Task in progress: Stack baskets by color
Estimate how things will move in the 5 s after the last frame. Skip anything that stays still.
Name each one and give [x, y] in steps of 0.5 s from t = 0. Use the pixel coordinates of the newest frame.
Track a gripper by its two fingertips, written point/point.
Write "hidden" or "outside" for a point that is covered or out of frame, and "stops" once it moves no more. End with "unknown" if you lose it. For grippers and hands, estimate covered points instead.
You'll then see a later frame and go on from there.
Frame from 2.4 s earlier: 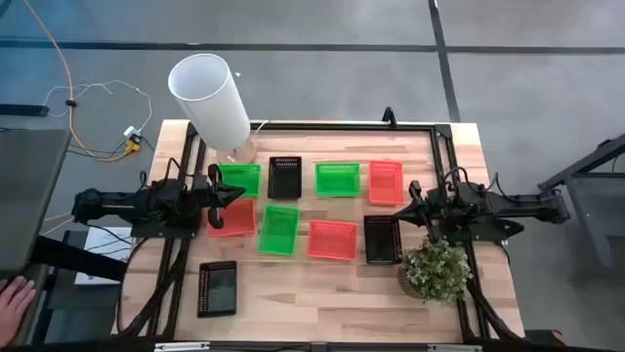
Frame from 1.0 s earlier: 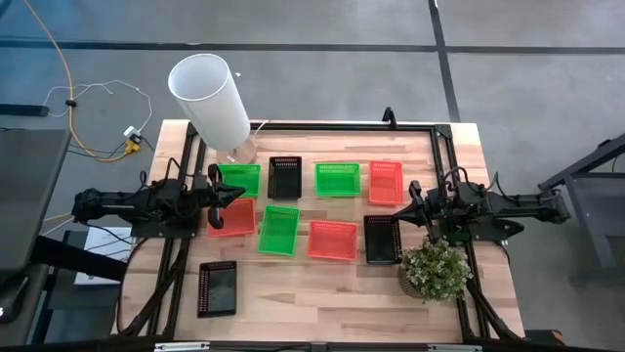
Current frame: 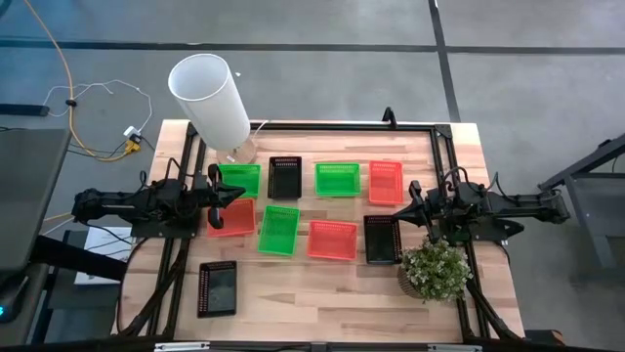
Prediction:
robot's right gripper: [394, 216]/[394, 216] [394, 216]/[394, 216] [394, 216]/[394, 216] [394, 216]/[394, 216] [394, 216]/[394, 216] [394, 216]/[394, 216] [394, 216]/[394, 216] [394, 216]/[394, 216] [394, 216]/[394, 216] [393, 213]/[393, 213] [415, 171]/[415, 170]

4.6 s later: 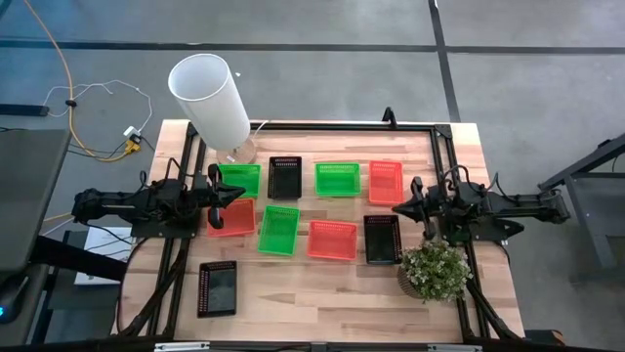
robot's left gripper: [246, 190]/[246, 190] [244, 185]/[244, 185] [234, 169]/[234, 173] [248, 162]/[251, 178] [252, 164]/[256, 179] [256, 169]/[257, 184] [259, 173]/[261, 188] stops
robot's right gripper: [392, 208]/[392, 208] [409, 165]/[410, 162] [385, 169]/[389, 160] [383, 164]/[388, 155] [376, 165]/[383, 159] [393, 166]/[403, 162] [399, 172]/[409, 169] [401, 171]/[411, 169] [393, 177]/[403, 174] [397, 177]/[405, 175] [398, 178]/[405, 175]

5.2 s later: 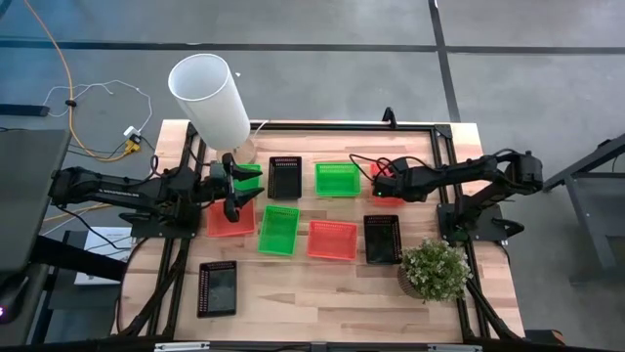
red plastic basket: [388, 184] [385, 176] [370, 195] [347, 231] [337, 238] [334, 238] stops
robot's right gripper: [401, 176]/[403, 175] [403, 158]/[403, 158] [370, 177]/[370, 177] [340, 212]/[340, 212] [325, 219]/[325, 219] [325, 223]/[325, 223] [325, 224]/[325, 224] [325, 228]/[325, 224] [337, 227]/[337, 213] [351, 207]/[352, 192] [350, 197]/[354, 181]

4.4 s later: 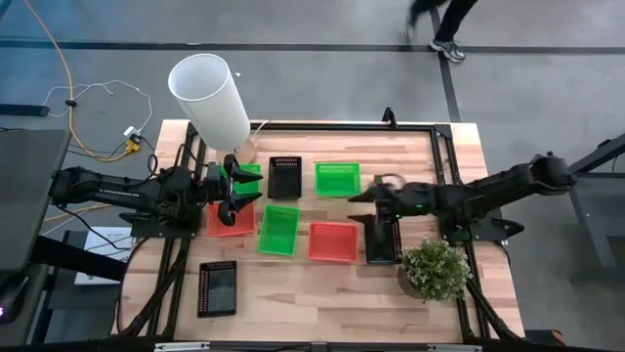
robot's left gripper: [263, 178]/[262, 193] [264, 181]/[263, 197] [264, 182]/[263, 198] [265, 185]/[264, 201] [265, 184]/[265, 200] [254, 187]/[258, 200] [238, 204]/[240, 217] [232, 199]/[233, 212] [230, 201]/[232, 214] [229, 200]/[231, 212] [230, 206]/[230, 209]
robot's right gripper: [348, 215]/[348, 200] [351, 197]/[354, 181] [350, 201]/[353, 185] [350, 198]/[351, 194] stops

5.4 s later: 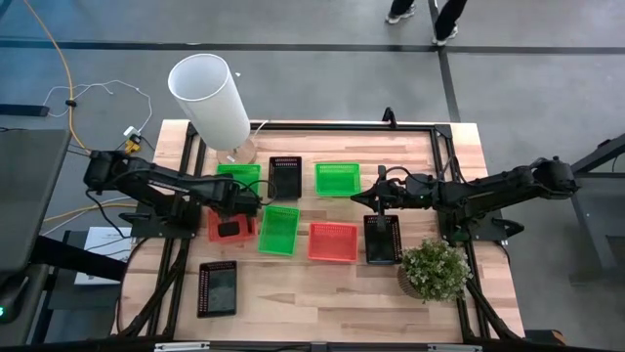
red plastic basket: [333, 242] [333, 242] [333, 242] [333, 242] [333, 242] [327, 245] [321, 247] stops
red plastic basket: [231, 222] [250, 223] [268, 225] [290, 230] [316, 241] [324, 245] [320, 246] stops
red plastic basket: [333, 242] [333, 242] [333, 242] [333, 242] [333, 242] [327, 245] [321, 247] stops
robot's left gripper: [230, 208]/[230, 208] [232, 200]/[232, 200] [251, 191]/[251, 191] [294, 212]/[294, 212] [328, 226]/[328, 226] [322, 224]/[322, 224] [319, 224]/[319, 224] [318, 221]/[316, 227] [320, 199]/[317, 212] [295, 204]/[294, 218] [274, 199]/[275, 213]

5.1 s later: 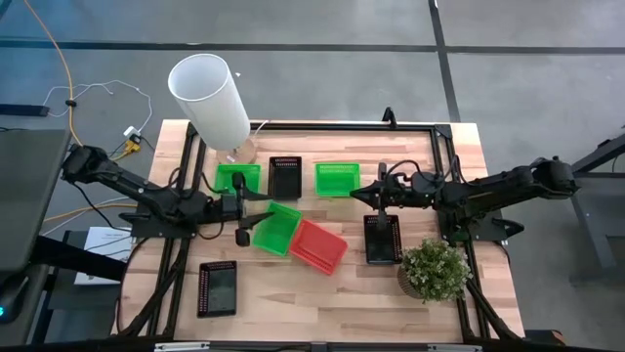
robot's right gripper: [350, 193]/[350, 193] [343, 206]/[343, 199] [327, 223]/[331, 209] [323, 233]/[328, 220] [328, 235]/[334, 223] [331, 228]/[335, 220] [334, 222]/[334, 222] [339, 224]/[339, 224] [331, 227]/[331, 227] [334, 231]/[334, 231] [335, 230]/[336, 230]

